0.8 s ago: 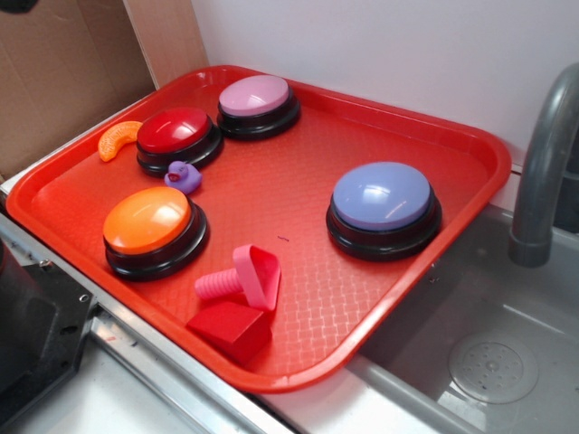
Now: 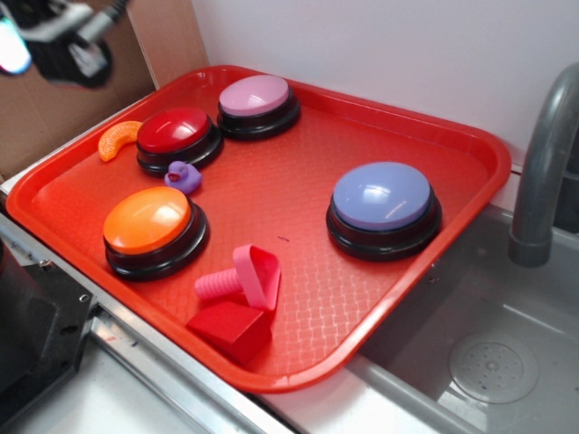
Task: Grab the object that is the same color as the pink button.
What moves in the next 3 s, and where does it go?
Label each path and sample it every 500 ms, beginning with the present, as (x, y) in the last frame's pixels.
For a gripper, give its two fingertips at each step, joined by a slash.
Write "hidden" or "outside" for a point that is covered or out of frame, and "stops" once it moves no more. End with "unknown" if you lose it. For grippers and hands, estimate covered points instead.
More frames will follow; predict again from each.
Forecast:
pink toy screw: (244, 279) (244, 279) (244, 279) (251, 286) (243, 248) (214, 146) (185, 43)
red block: (230, 331) (230, 331) (230, 331) (242, 336) stops
robot's right gripper: (34, 73)/(96, 78) (149, 193)/(231, 185) (218, 253)/(300, 245) (251, 274)/(304, 272) (249, 266)/(288, 268) (226, 174)/(261, 178) (192, 33)/(220, 33)

